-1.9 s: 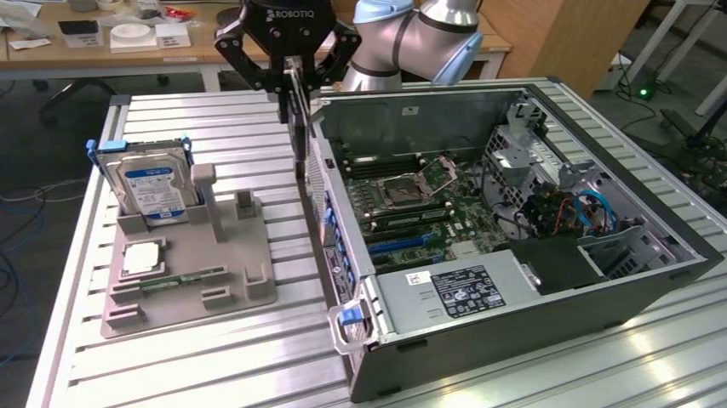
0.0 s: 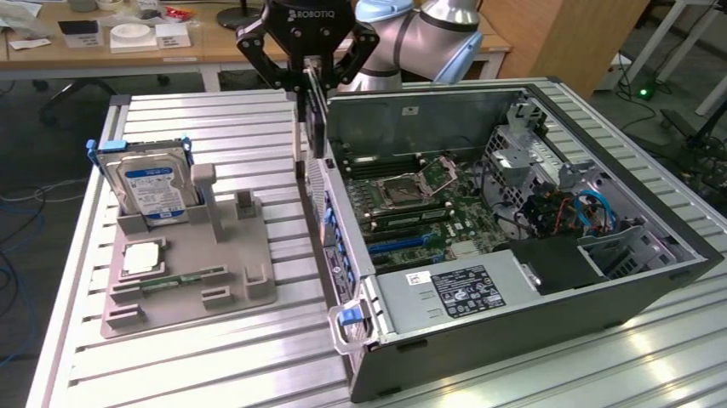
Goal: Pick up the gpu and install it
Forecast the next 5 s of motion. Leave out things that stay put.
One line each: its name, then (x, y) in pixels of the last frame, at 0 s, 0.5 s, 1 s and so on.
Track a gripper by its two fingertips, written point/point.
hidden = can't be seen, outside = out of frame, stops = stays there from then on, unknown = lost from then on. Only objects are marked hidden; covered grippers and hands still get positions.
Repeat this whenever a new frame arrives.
graphics card: (316, 114) (321, 114) (327, 114) (333, 114) (339, 113) (344, 113) (349, 113) (353, 113) (358, 112) (363, 112) (369, 112)
gripper: (319, 117)/(303, 118) (323, 116)/(307, 118) (328, 116)/(312, 117) (333, 116)/(317, 117) (338, 115)/(322, 117) (343, 115)/(327, 116) (348, 115)/(332, 116) (353, 114)/(337, 115) (358, 114)/(342, 115) (363, 113)/(347, 115) (367, 113)/(352, 114)

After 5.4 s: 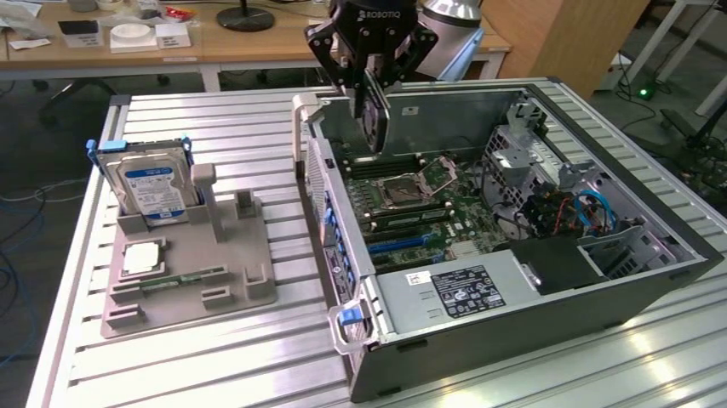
graphics card: (374, 111) (380, 111) (386, 111) (393, 110) (399, 109) (406, 109) (415, 108) (424, 108) (433, 107) (442, 107) (452, 105)
gripper: (372, 113)/(357, 114) (377, 112)/(362, 113) (382, 112)/(367, 113) (387, 112)/(372, 113) (394, 111)/(379, 112) (401, 110)/(386, 112) (409, 110)/(395, 111) (418, 109)/(404, 110) (427, 108)/(413, 110) (436, 108)/(422, 109) (446, 107)/(432, 108)

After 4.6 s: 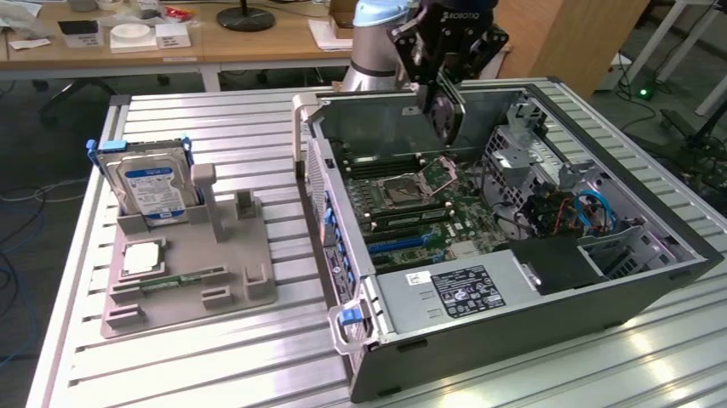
graphics card: (444, 107) (454, 105) (463, 104) (473, 103) (478, 103) stops
gripper: (437, 108)/(423, 109) (448, 107)/(434, 108) (457, 106)/(443, 107) (466, 106)/(453, 107) (476, 105)/(463, 106) stops

